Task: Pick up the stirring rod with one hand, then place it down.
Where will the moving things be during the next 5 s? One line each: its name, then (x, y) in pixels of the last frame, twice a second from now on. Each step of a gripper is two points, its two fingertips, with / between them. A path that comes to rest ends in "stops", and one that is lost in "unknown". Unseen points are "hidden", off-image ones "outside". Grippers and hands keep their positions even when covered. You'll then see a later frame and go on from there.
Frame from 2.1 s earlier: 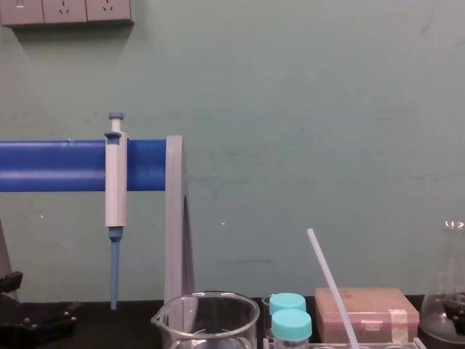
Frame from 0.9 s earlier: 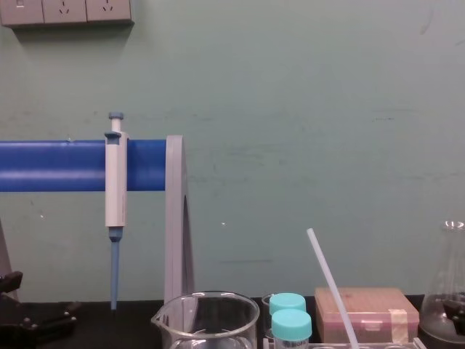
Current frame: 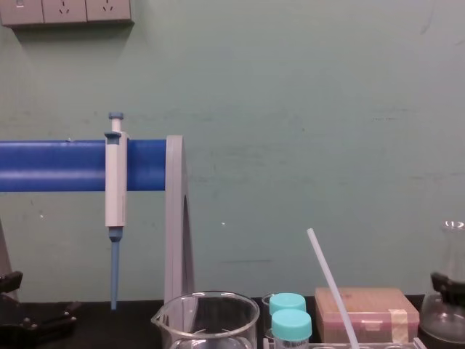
white stirring rod: (344, 318) (344, 318) (344, 318) (344, 318) (344, 318) (344, 318) (345, 308) (345, 282) (363, 245) (384, 206) (406, 167)
right black gripper: (434, 281)/(464, 268) (347, 204)/(392, 204) (313, 240)/(360, 236) (288, 269)/(332, 262) (295, 270)/(326, 265) (302, 271)/(320, 268) (308, 260)/(318, 259) (315, 232)/(324, 229) (336, 195)/(344, 192) (360, 156)/(369, 153) (384, 116)/(394, 113)

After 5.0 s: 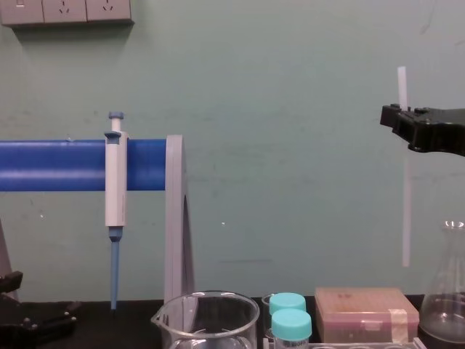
white stirring rod: (406, 167) (407, 171) (406, 174) (404, 176) (403, 177) (401, 179) (401, 182) (402, 185) (387, 204) (372, 230) (362, 259)
right black gripper: (384, 116)/(394, 113) (384, 120)/(393, 118) (383, 123)/(392, 120) (381, 125)/(390, 122) (379, 126)/(389, 123) (378, 129)/(388, 126) (377, 132)/(387, 129) (379, 135)/(387, 132) (363, 146)/(371, 147) (345, 175)/(352, 172) (333, 206)/(340, 202)

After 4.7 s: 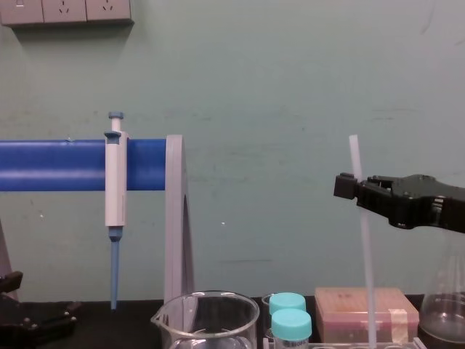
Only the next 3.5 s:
white stirring rod: (366, 241) (359, 271) (358, 304) (361, 313) (347, 317) (337, 323) stops
right black gripper: (338, 187)/(345, 182) (330, 219)/(337, 214) (328, 252)/(335, 247) (330, 261)/(337, 257) (324, 265)/(337, 255) (316, 269)/(340, 251) (357, 277)/(386, 260) (410, 285)/(443, 273)

